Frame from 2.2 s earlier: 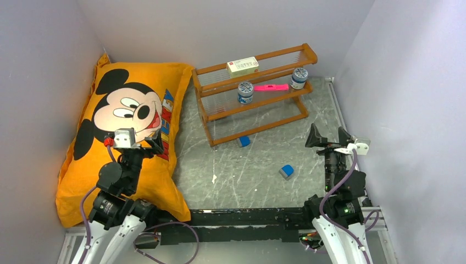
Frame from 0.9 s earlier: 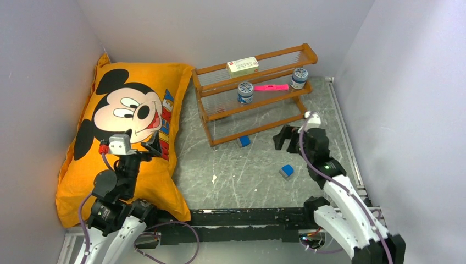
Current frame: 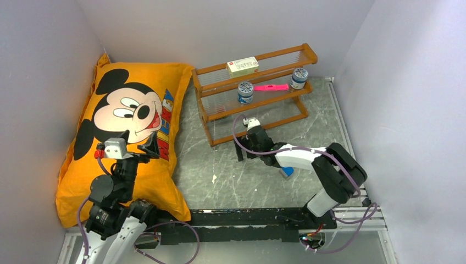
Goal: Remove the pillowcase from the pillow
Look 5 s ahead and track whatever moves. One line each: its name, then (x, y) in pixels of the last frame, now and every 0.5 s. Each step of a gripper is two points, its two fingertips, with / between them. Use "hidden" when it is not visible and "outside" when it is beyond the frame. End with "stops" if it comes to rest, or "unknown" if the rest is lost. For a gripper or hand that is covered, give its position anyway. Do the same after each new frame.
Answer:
wooden shelf rack: (253, 93) (253, 93) (251, 88) (251, 80) (252, 73) (254, 68) stops
white and green box: (242, 67) (242, 67) (240, 60) (238, 50) (239, 42) (241, 37) stops
blue and white jar: (245, 92) (245, 92) (242, 86) (238, 77) (239, 68) (241, 63) stops
blue and white jar: (299, 78) (299, 78) (297, 77) (296, 76) (296, 72) (297, 67) stops
pink highlighter: (272, 88) (272, 88) (269, 84) (266, 78) (267, 73) (268, 68) stops
black and blue marker: (226, 116) (226, 116) (221, 108) (219, 96) (219, 86) (220, 81) stops
robot's right gripper: (237, 153)/(255, 147) (231, 146)/(249, 140) (225, 133)/(244, 130) (231, 119)/(249, 120) (242, 111)/(259, 114) (256, 105)/(273, 110) (271, 101)/(287, 108) (259, 112)/(276, 118) (213, 136)/(228, 135) (210, 147)/(225, 147) (232, 133)/(246, 138)

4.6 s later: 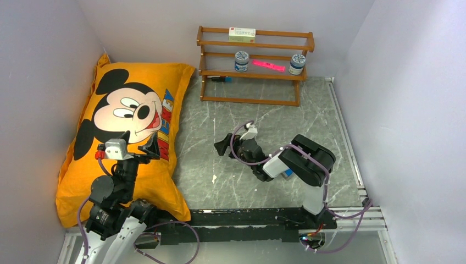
robot's left gripper: (130, 130)/(156, 131) (131, 130)/(156, 131) (132, 130)/(157, 131) (132, 130)/(157, 131) (132, 130)/(157, 131) (133, 129)/(158, 130) (137, 129)/(161, 130) (142, 130)/(166, 131) (139, 130)/(164, 131) stops
robot's right gripper: (214, 144)/(229, 145) (243, 126)/(256, 133) (268, 114)/(279, 125) (244, 113)/(257, 120) (231, 116)/(244, 121) (262, 110)/(274, 120) (267, 107)/(279, 116) (227, 132)/(240, 132) (193, 169)/(202, 157) (164, 190)/(171, 172) (163, 194)/(167, 183)

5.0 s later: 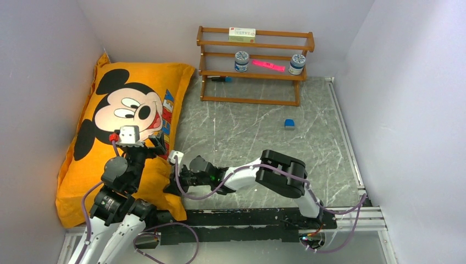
orange Mickey Mouse pillow: (125, 139) (133, 136) (158, 135) (183, 133) (191, 133) (187, 135) (191, 135) (194, 136) (194, 133) (196, 128) (203, 120)
robot's right gripper: (164, 191)/(166, 185) (183, 174)/(184, 173) (217, 151)/(217, 151) (253, 134)/(254, 134) (264, 128)/(277, 127) (239, 138)/(259, 128) (228, 146)/(248, 132) (202, 175)/(217, 154) (202, 177)/(214, 159) (218, 154)/(218, 154) (252, 136)/(252, 136)

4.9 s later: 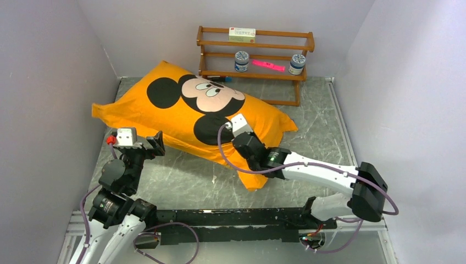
orange Mickey Mouse pillow: (202, 120) (212, 124) (213, 128) (213, 129) (213, 131) (213, 131) (213, 130) (213, 128) (215, 126) stops
robot's left gripper: (136, 130)/(161, 130) (139, 130)/(163, 130) (143, 140)/(164, 133) (151, 156)/(168, 144) (160, 167)/(172, 152) (162, 158)/(168, 141) (168, 150)/(170, 136) (169, 142)/(171, 132) (170, 135)/(170, 132) stops
robot's right gripper: (248, 137)/(249, 136) (270, 137)/(271, 137) (269, 141)/(274, 139) (257, 149)/(277, 137) (248, 149)/(267, 133) (246, 148)/(263, 132) (242, 153)/(259, 135) (230, 174)/(241, 152) (226, 179)/(233, 157) (231, 165)/(237, 146) (235, 159)/(241, 141)

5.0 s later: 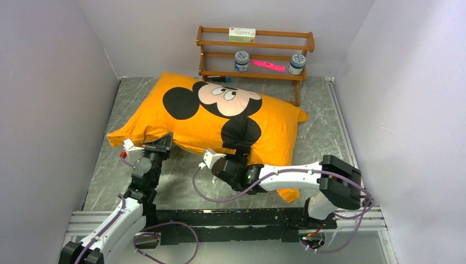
orange Mickey Mouse pillow: (216, 125) (214, 123) (209, 126) (201, 133) (201, 136) (201, 139) (204, 131) (208, 125) (212, 121) (216, 117) (218, 115)
robot's left gripper: (171, 133)/(171, 133) (171, 131)/(171, 131) (164, 122)/(164, 122) (147, 114)/(147, 114) (140, 112)/(141, 112) (160, 106)/(161, 106) (153, 104)/(170, 102) (154, 127)/(171, 119) (160, 135)/(173, 125) (166, 140)/(178, 129) (168, 139)/(177, 127)
robot's right gripper: (235, 159)/(241, 140) (237, 148)/(238, 144) (235, 139)/(236, 139) (224, 145)/(225, 145) (217, 161)/(217, 161) (225, 137)/(225, 136) (231, 116)/(232, 116) (233, 112)/(234, 111) (241, 106)/(242, 105) (241, 105)/(249, 98) (245, 104)/(265, 91)

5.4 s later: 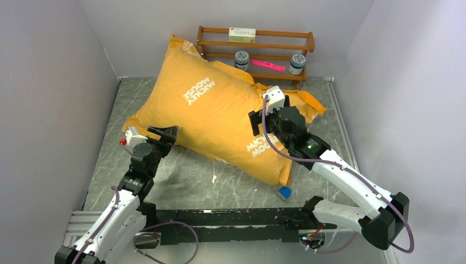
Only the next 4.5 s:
orange Mickey Mouse pillow: (220, 112) (220, 112) (219, 113) (217, 118) (213, 123) (214, 123) (215, 124) (215, 124) (214, 123) (213, 119)
robot's left gripper: (169, 139)/(176, 126) (173, 138)/(180, 126) (181, 131)/(184, 123) (181, 123)/(181, 123) (157, 118)/(157, 118) (141, 123)/(149, 119) (144, 117)/(163, 116) (145, 118)/(166, 120) stops
robot's right gripper: (250, 118)/(272, 108) (247, 125)/(267, 114) (250, 125)/(270, 114) (253, 128)/(274, 117) (252, 132)/(273, 122) (256, 140)/(277, 133) (266, 152)/(288, 152) (262, 191)/(282, 192) (261, 196)/(281, 199) (269, 174)/(289, 182)

